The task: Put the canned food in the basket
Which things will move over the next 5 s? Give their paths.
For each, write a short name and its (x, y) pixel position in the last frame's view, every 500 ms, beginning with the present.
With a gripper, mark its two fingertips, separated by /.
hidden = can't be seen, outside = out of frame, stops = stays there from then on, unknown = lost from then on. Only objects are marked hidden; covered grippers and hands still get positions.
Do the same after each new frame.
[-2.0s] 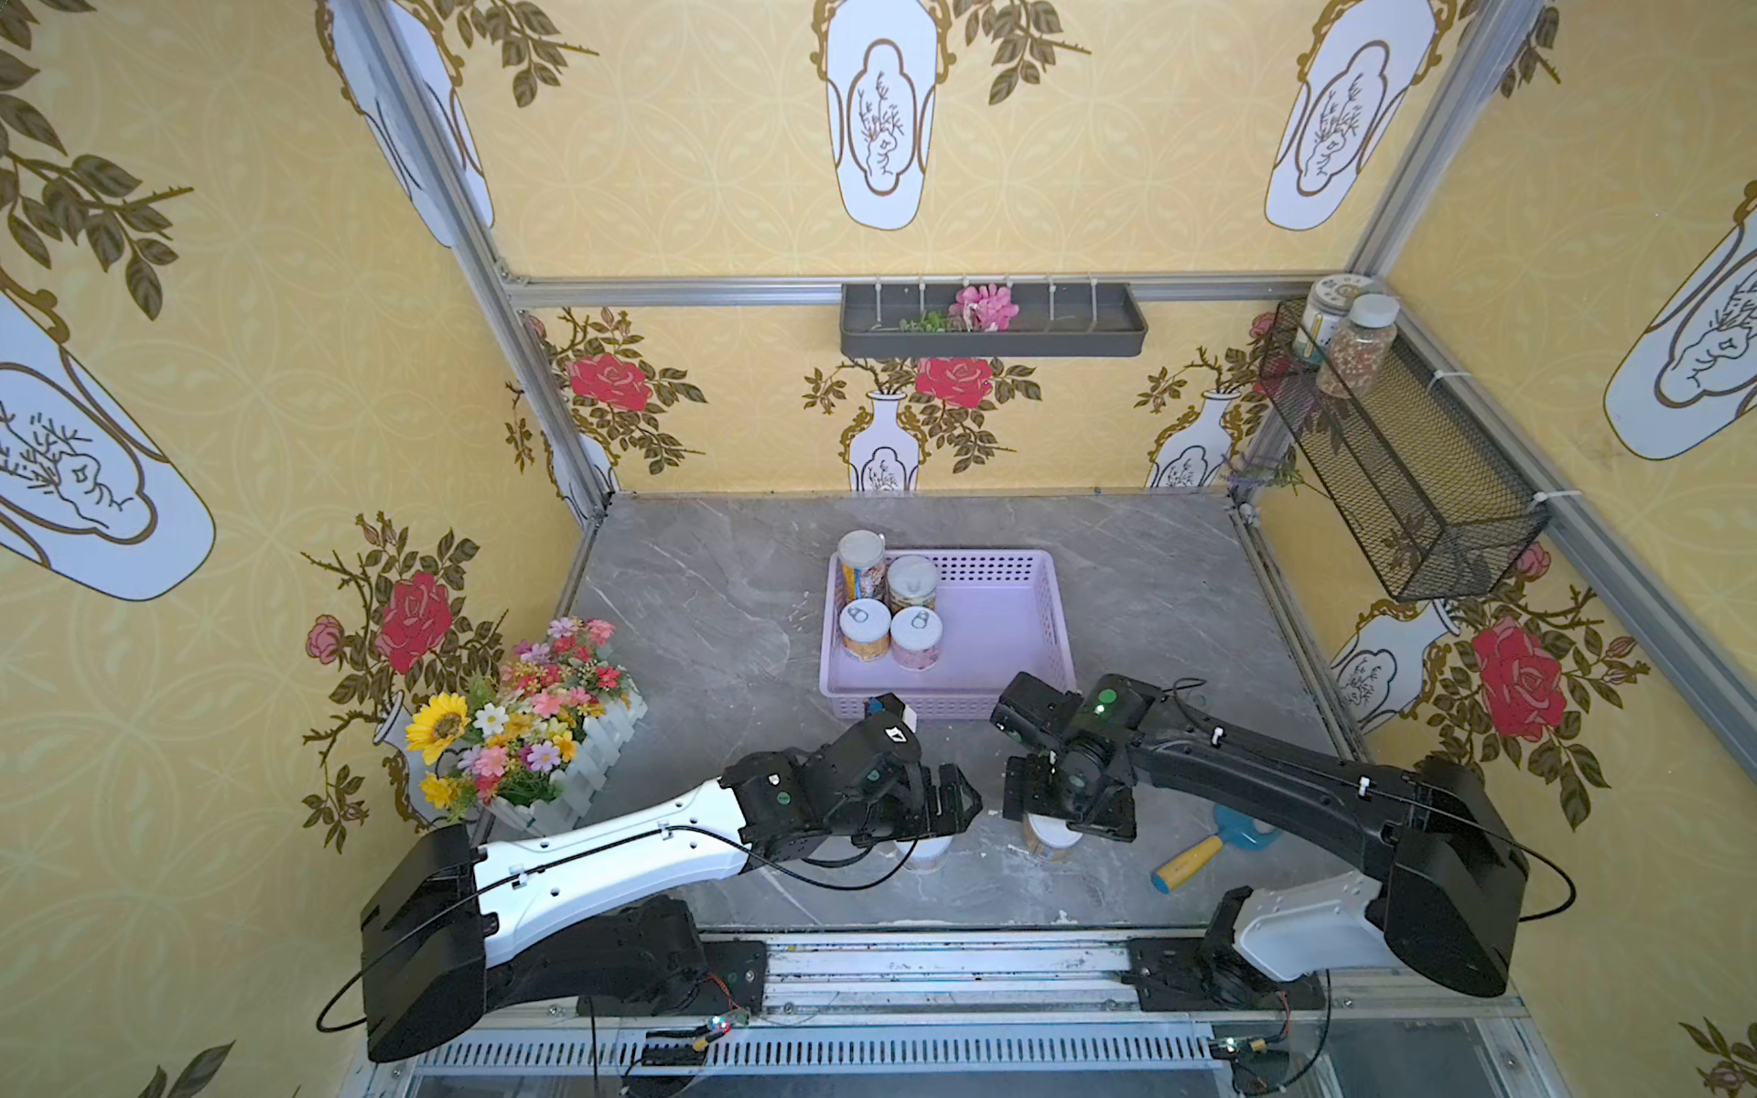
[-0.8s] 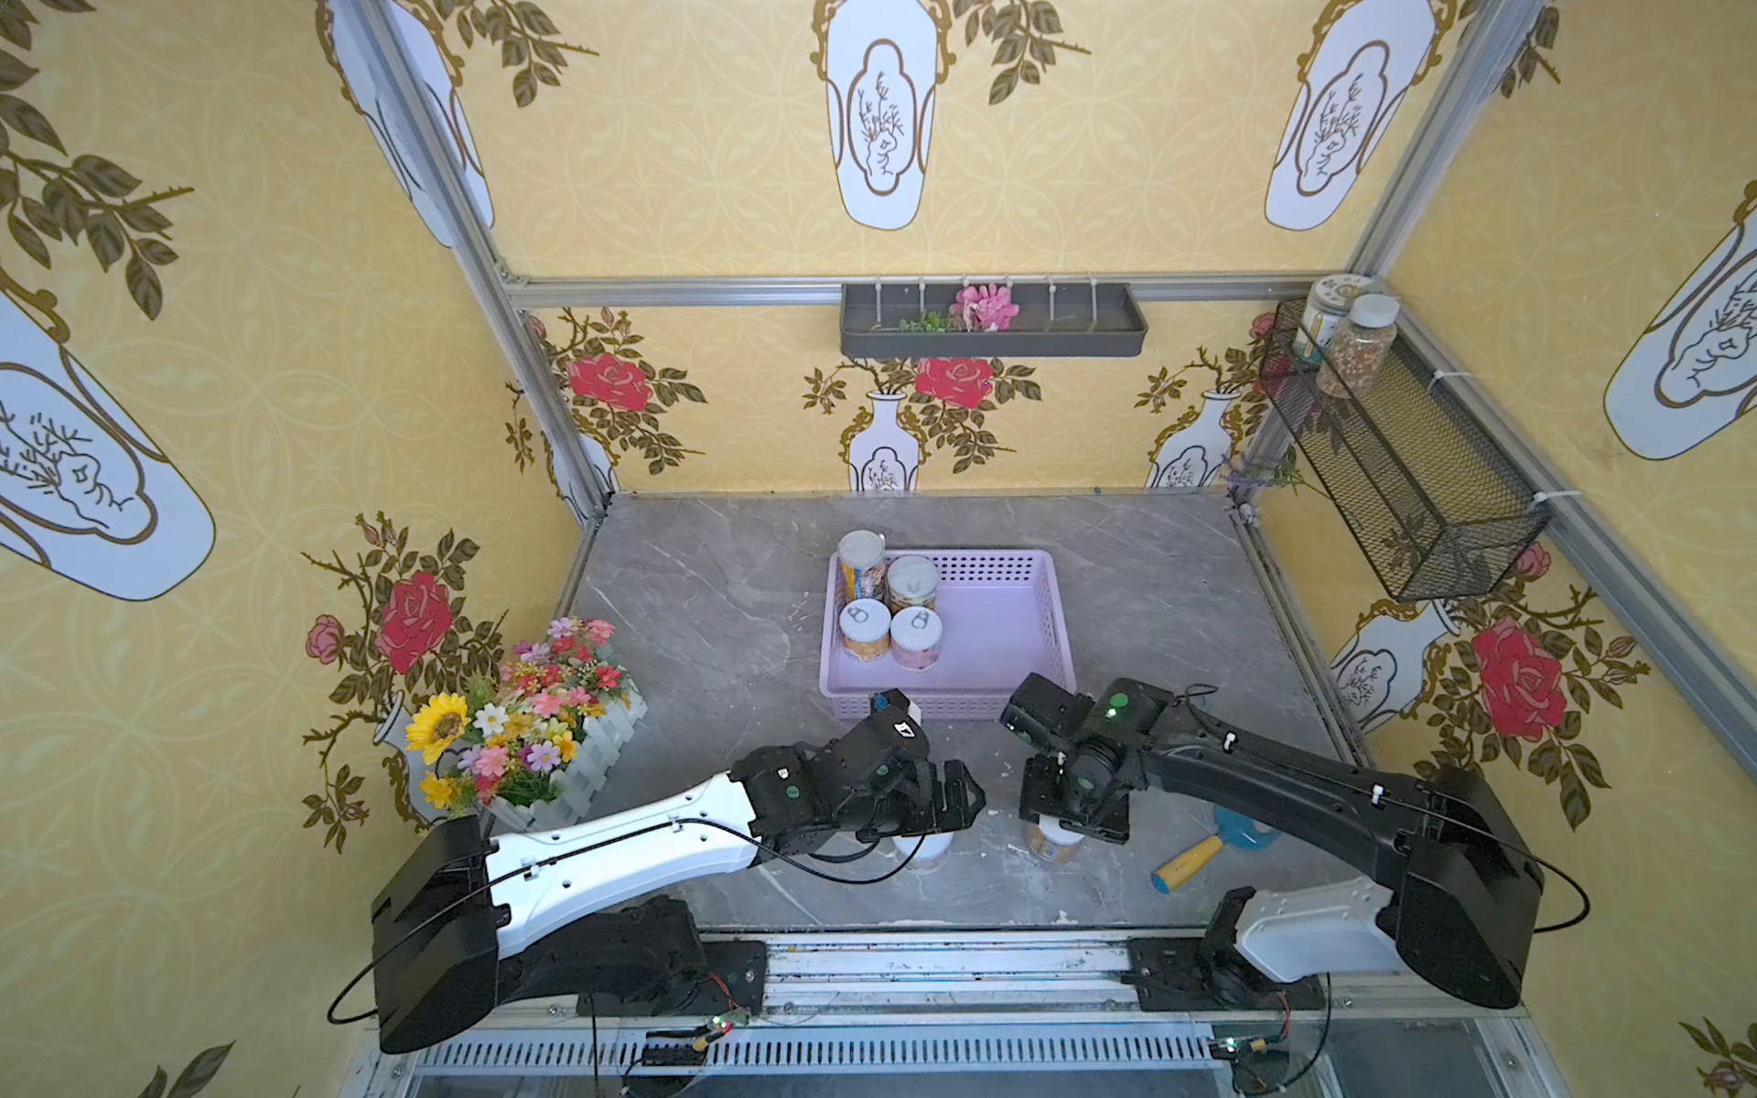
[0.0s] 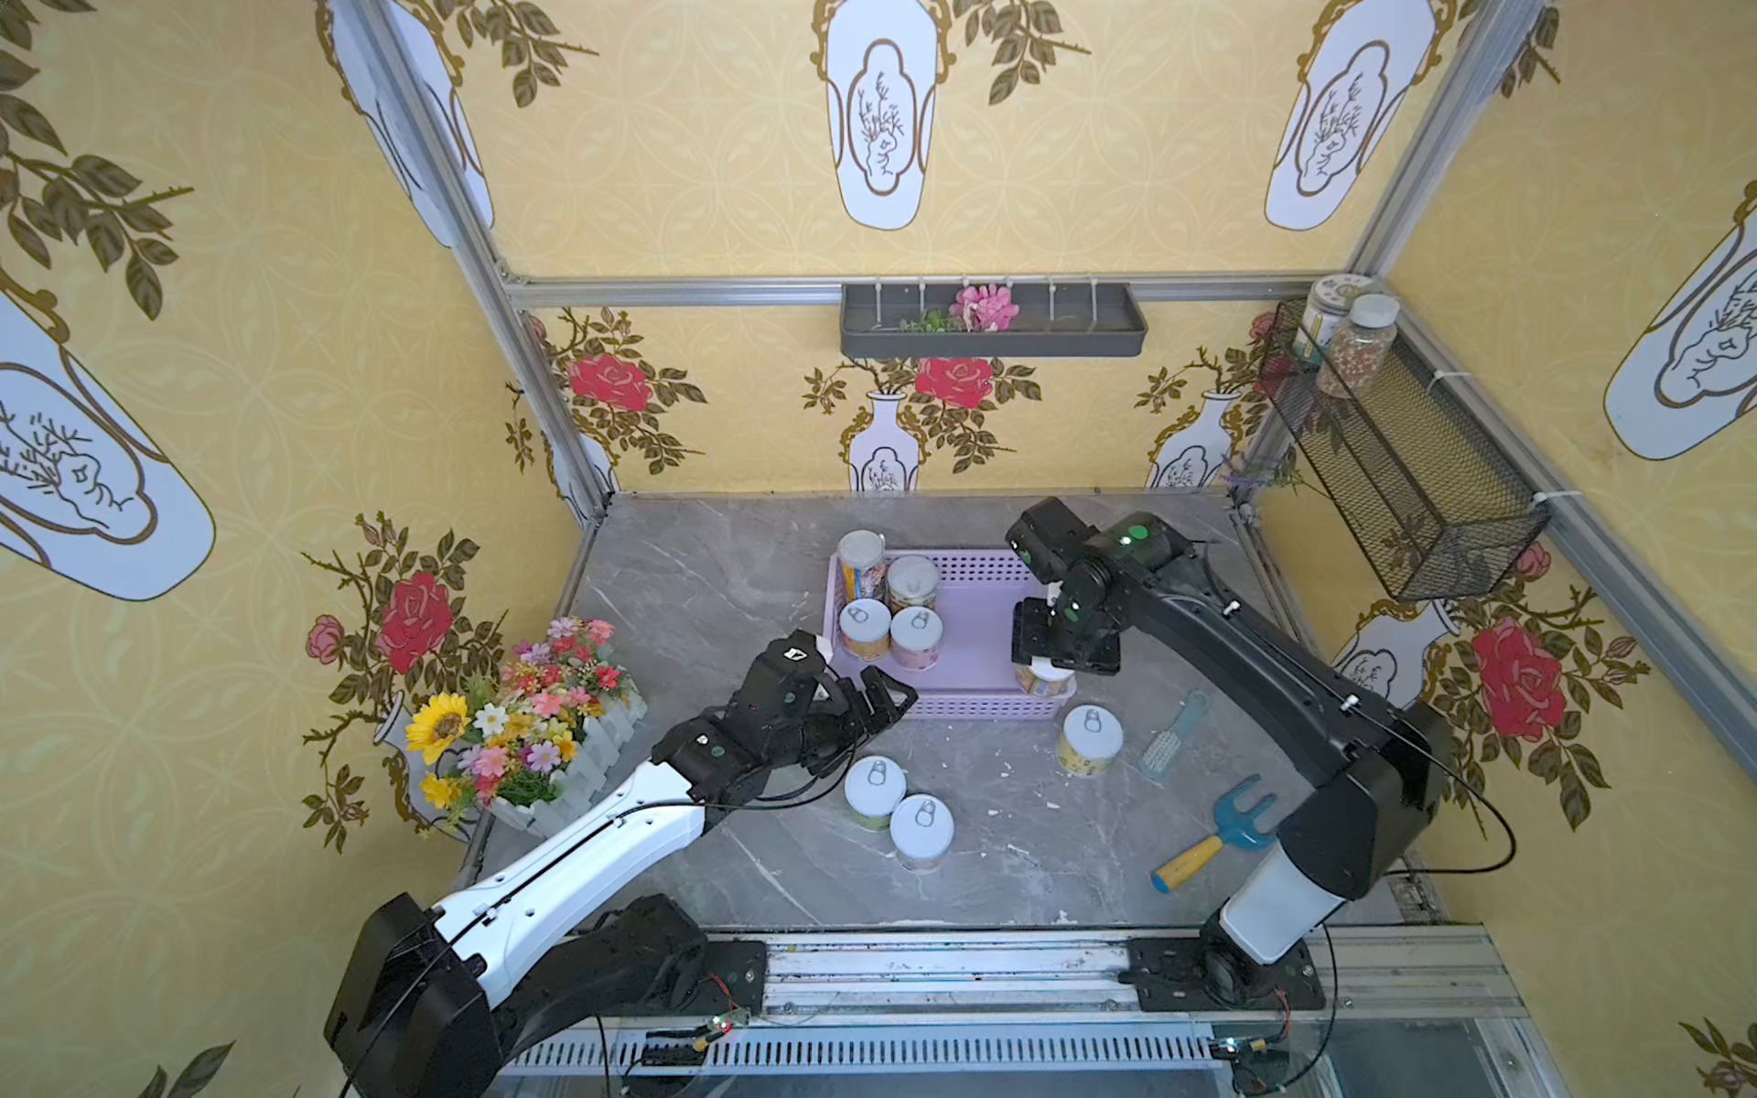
orange-brown labeled can: (1046, 675) (1006, 622) (973, 595) (961, 591) stops
robot's left gripper: (866, 734)/(915, 695) (861, 726)/(904, 684) (863, 724)/(905, 681) (861, 725)/(906, 683) (860, 727)/(905, 685) (840, 706)/(898, 670) (829, 738)/(901, 717) (846, 779)/(920, 762) (840, 797)/(913, 778) stops
robot's right gripper: (1022, 658)/(1077, 665) (975, 606)/(1021, 610) (955, 583)/(997, 587) (945, 580)/(987, 585) (938, 578)/(984, 584) (941, 561)/(1000, 570) (956, 636)/(1020, 636) (967, 716)/(1033, 719) (984, 745)/(1047, 757) (970, 753)/(1028, 767) (967, 752)/(1024, 766)

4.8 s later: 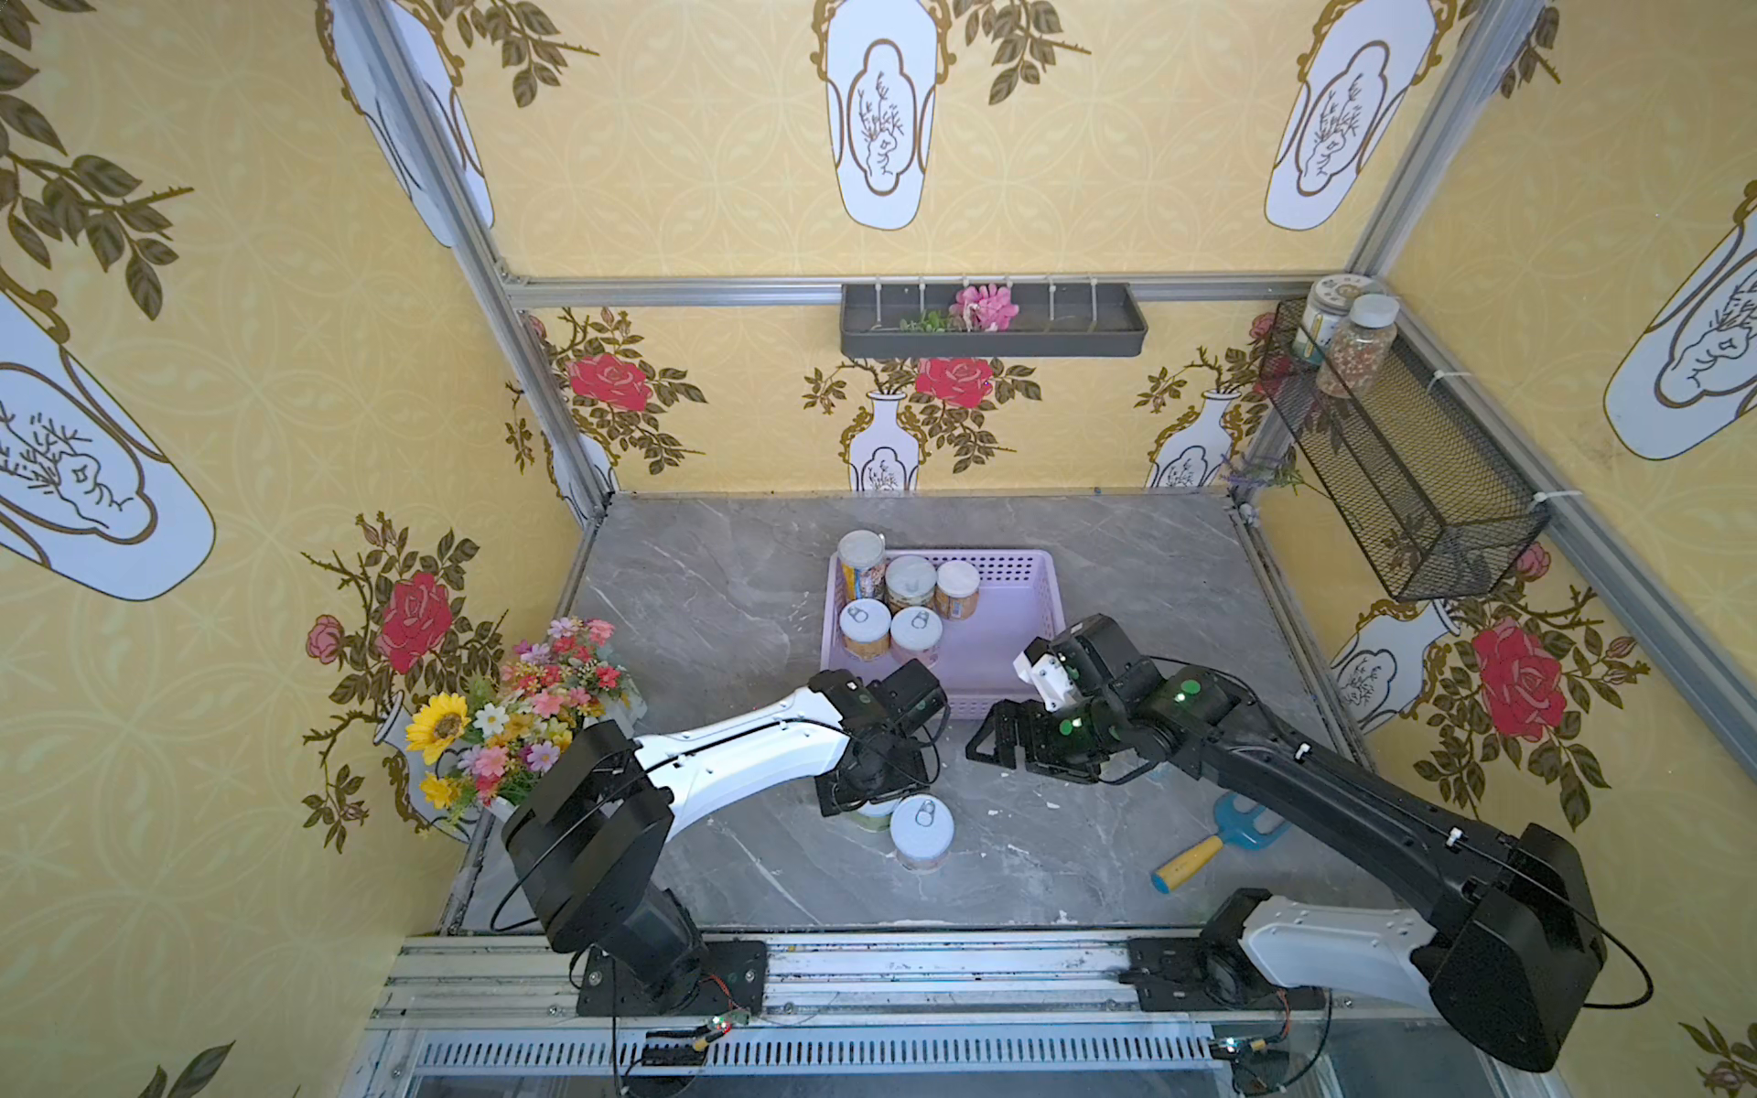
green labeled can: (876, 793) (875, 791) (871, 755) (874, 679) (876, 648) (874, 656) (869, 664) stops
robot's left gripper: (847, 802)/(908, 786) (848, 801)/(907, 786) (841, 759)/(902, 739) (848, 667)/(906, 654) (846, 649)/(901, 644) (845, 654)/(899, 650) (843, 661)/(897, 659) (835, 667)/(889, 666) (830, 667)/(886, 667) (831, 642)/(892, 639) (840, 656)/(906, 638)
robot's right gripper: (968, 753)/(1025, 766) (967, 753)/(1024, 767) (972, 740)/(1029, 756) (985, 700)/(1038, 714) (977, 690)/(1029, 697) (977, 689)/(1029, 696) (976, 690)/(1029, 698) (977, 688)/(1031, 698) (981, 691)/(1036, 701) (993, 696)/(1050, 704) (966, 762)/(1036, 753)

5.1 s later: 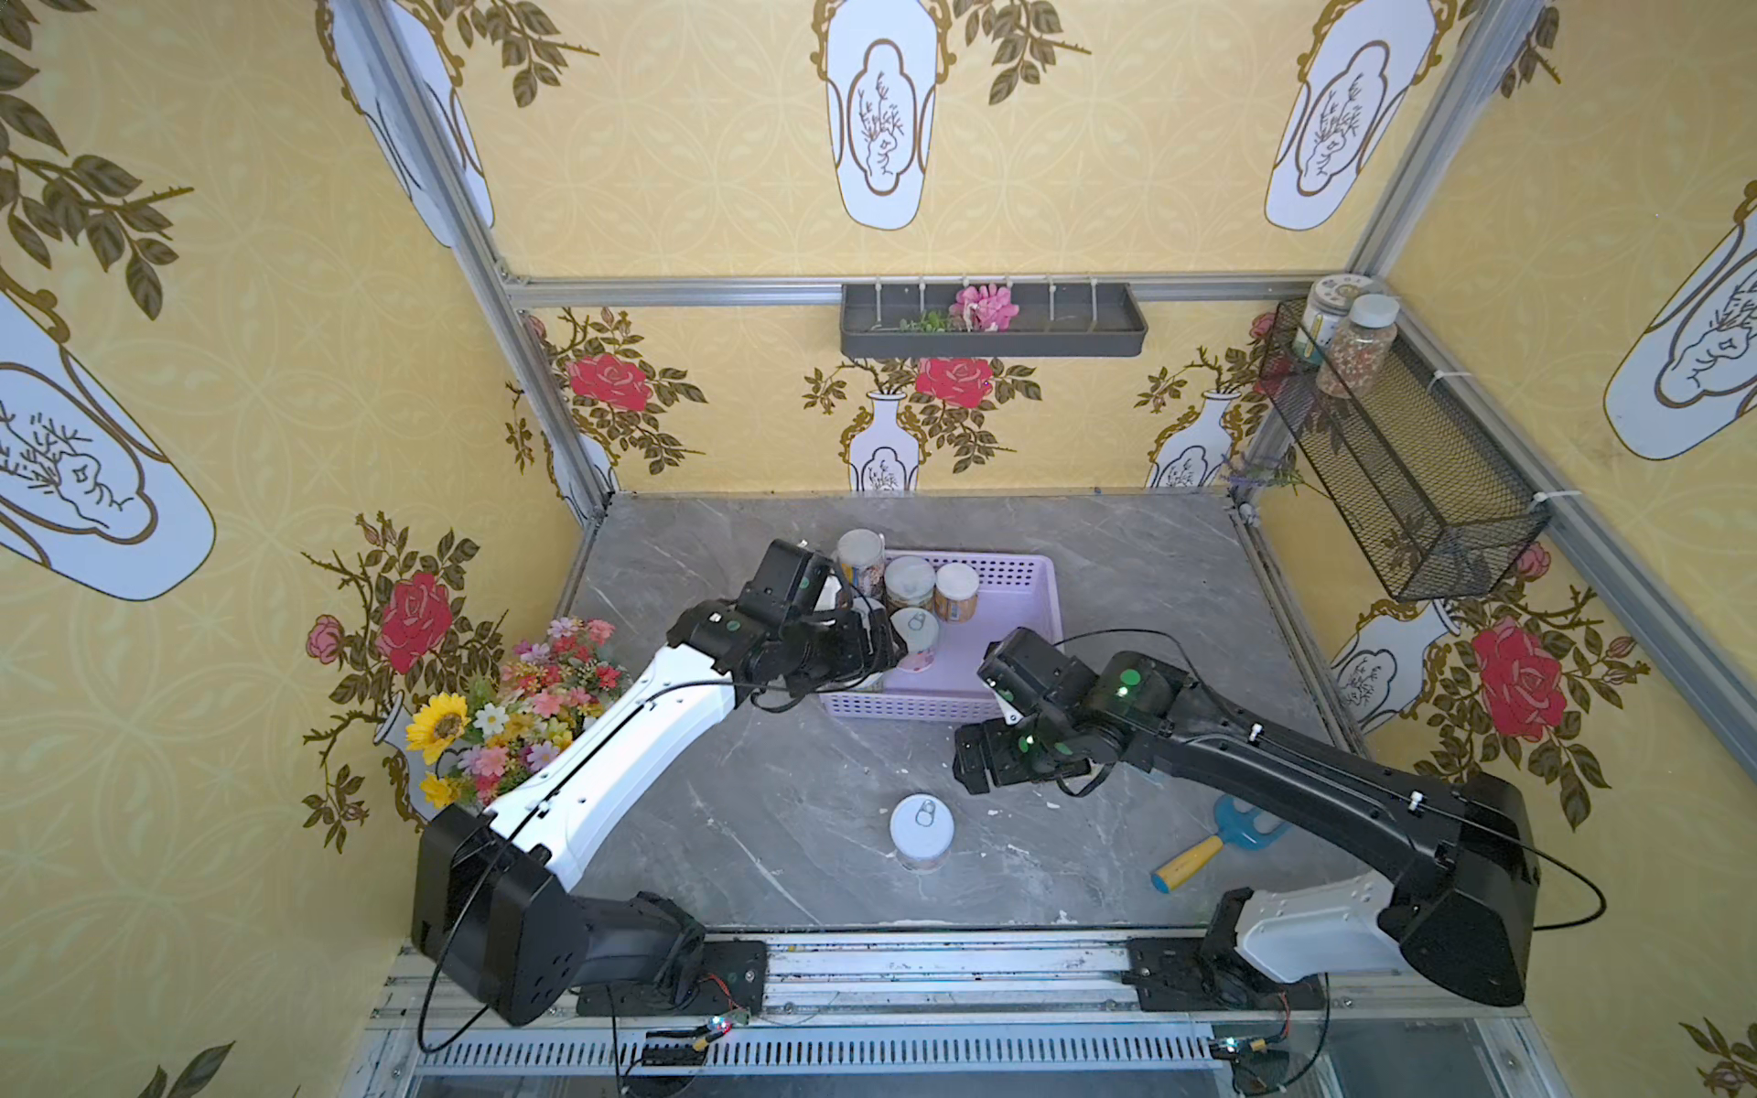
pale pink can: (922, 829) (922, 829) (922, 829) (922, 829) (922, 829) (928, 810) (1016, 692) (981, 681) (947, 671) (925, 669) (918, 670)
robot's left gripper: (841, 670)/(906, 649) (821, 799)/(870, 755) (816, 837)/(856, 786) (816, 839)/(856, 787) (817, 840)/(857, 787) (822, 827)/(863, 776) (847, 726)/(891, 688) (834, 694)/(873, 657) stops
robot's right gripper: (957, 771)/(1027, 761) (893, 821)/(968, 806) (885, 829)/(959, 816) (885, 835)/(961, 824) (889, 833)/(954, 824) (894, 805)/(956, 799) (987, 675)/(1046, 686) (965, 642)/(1019, 643) (919, 661)/(971, 656) (895, 673)/(946, 668) (888, 673)/(939, 669)

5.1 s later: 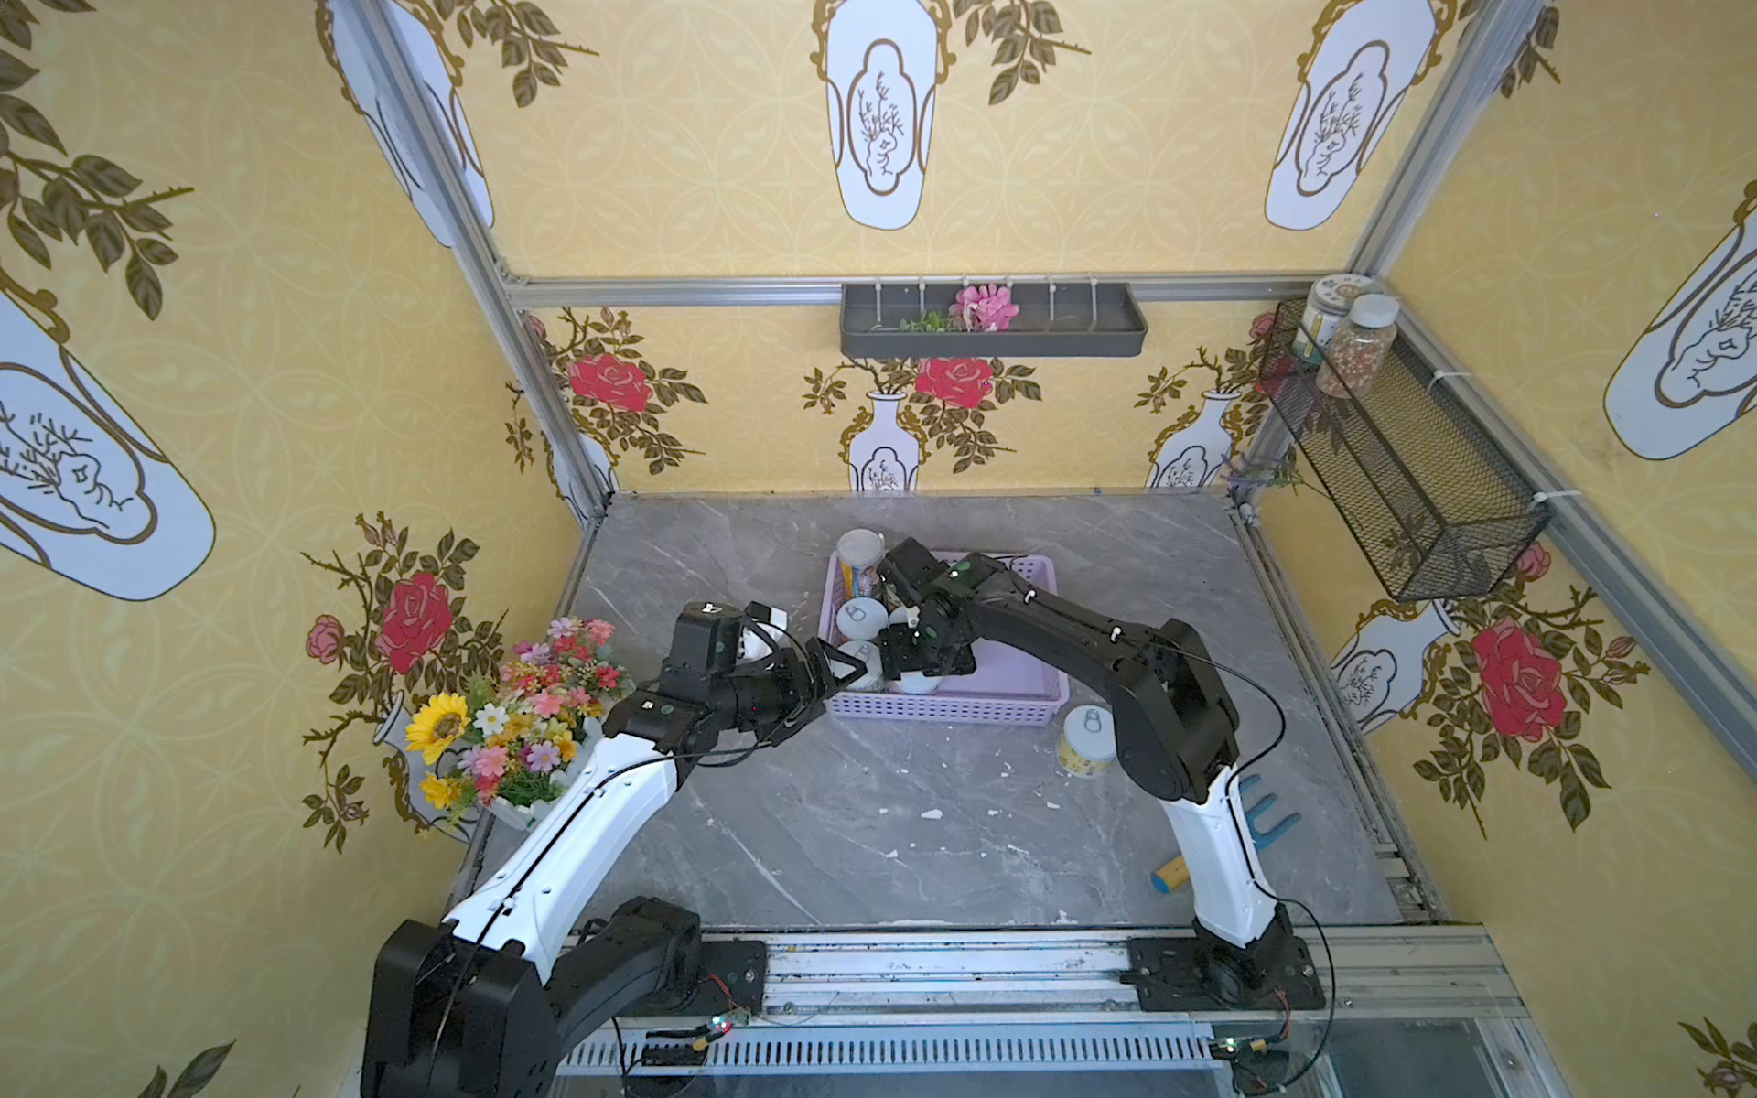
yellow labeled can: (1090, 741) (1090, 741) (1090, 741) (1090, 741) (1090, 741) (1090, 741) (1090, 741) (1091, 740) (1096, 727) (1087, 686) (1031, 657)
robot's left gripper: (824, 705)/(864, 668) (826, 706)/(865, 668) (825, 705)/(865, 667) (829, 686)/(876, 655) (914, 695)/(972, 686) (921, 713)/(981, 705) (913, 719)/(974, 710) (914, 719)/(974, 710) (903, 716)/(962, 701) (878, 703)/(932, 678) (860, 712)/(908, 680)
robot's right gripper: (888, 673)/(939, 669) (885, 673)/(942, 669) (879, 663)/(943, 659) (908, 656)/(976, 653) (1052, 694)/(1126, 705) (1067, 722)/(1140, 737) (1055, 729)/(1126, 743) (1060, 737)/(1122, 748) (1073, 721)/(1131, 725) (1061, 678)/(1124, 673) (997, 649)/(1052, 642)

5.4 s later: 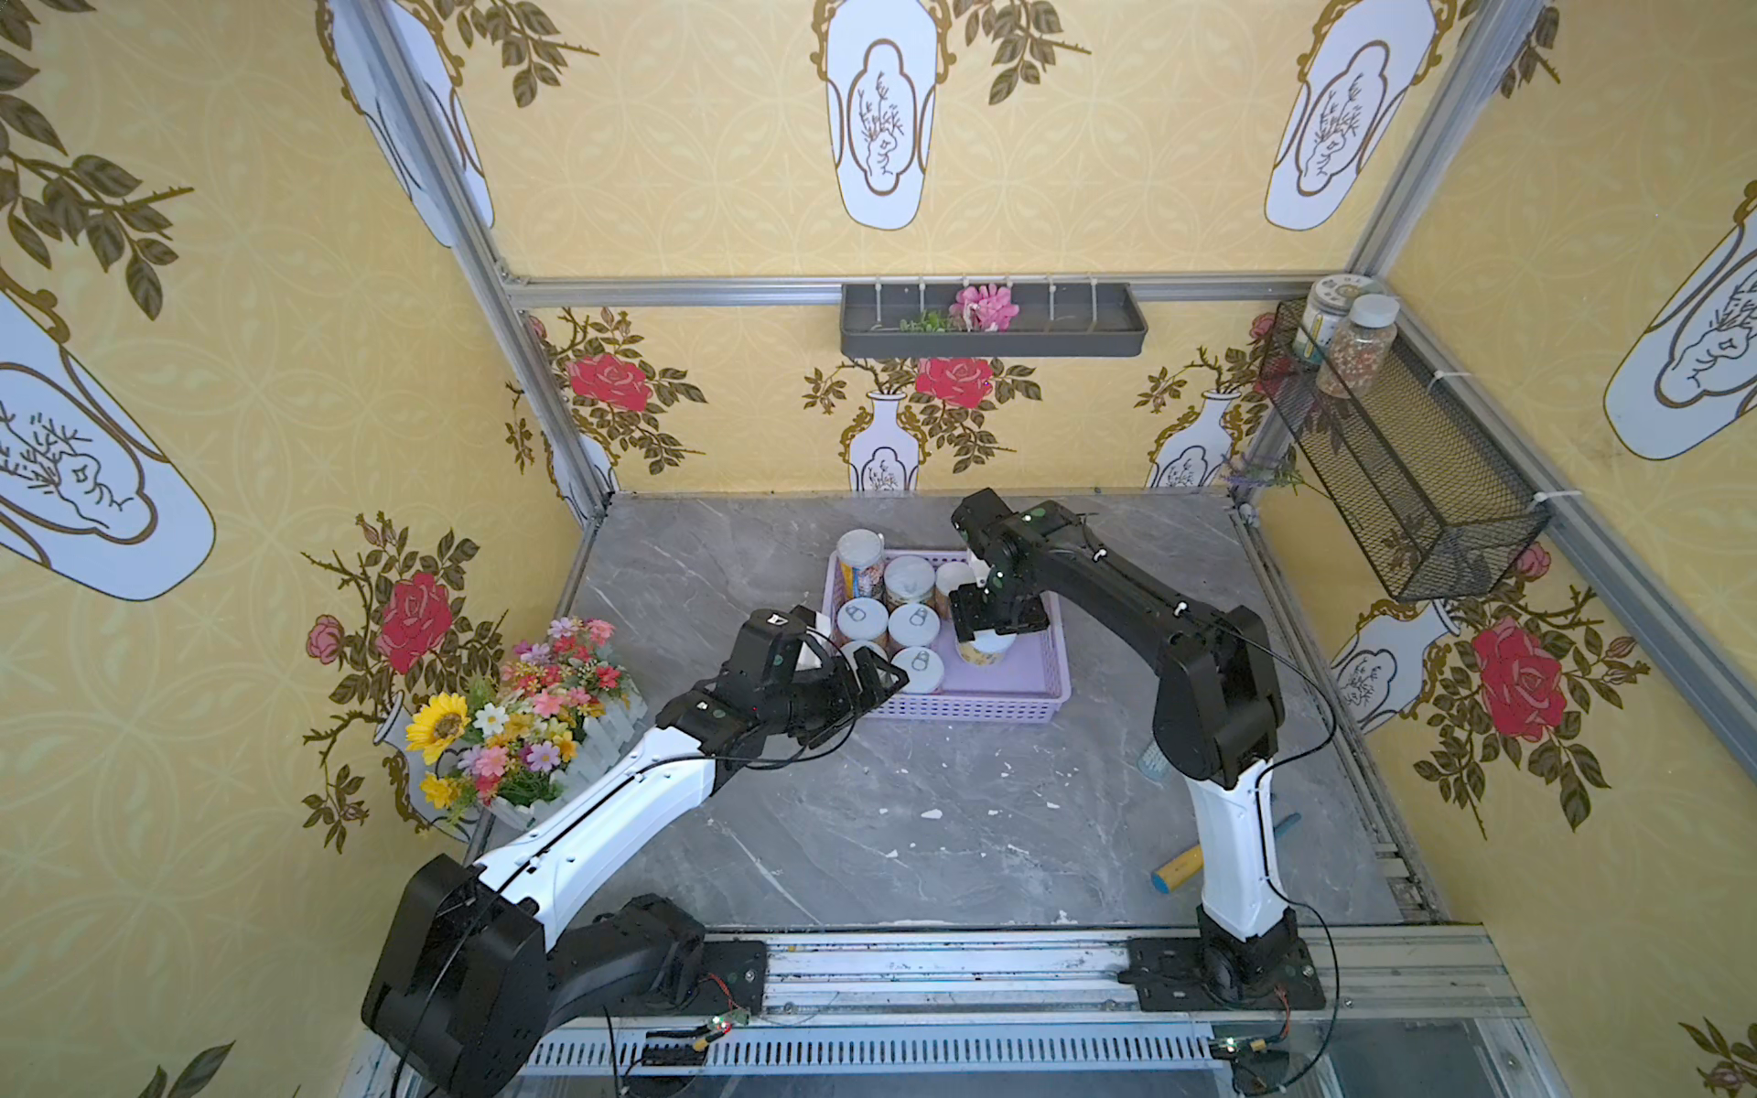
robot's left gripper: (859, 710)/(906, 678) (838, 697)/(881, 659) (836, 672)/(878, 634) (836, 674)/(878, 636) (825, 650)/(872, 615) (805, 658)/(856, 629) (761, 637)/(819, 621) (702, 618)/(771, 609) (692, 630)/(760, 622) (658, 675)/(730, 663) (654, 680)/(723, 669)
robot's right gripper: (963, 636)/(1014, 629) (947, 632)/(995, 627) (944, 636)/(992, 631) (939, 639)/(995, 632) (946, 627)/(1007, 620) (977, 664)/(1040, 660) (1050, 643)/(1116, 650) (1126, 607)/(1193, 620) (1128, 644)/(1194, 650) (1126, 656)/(1189, 663) (1124, 669)/(1186, 674)

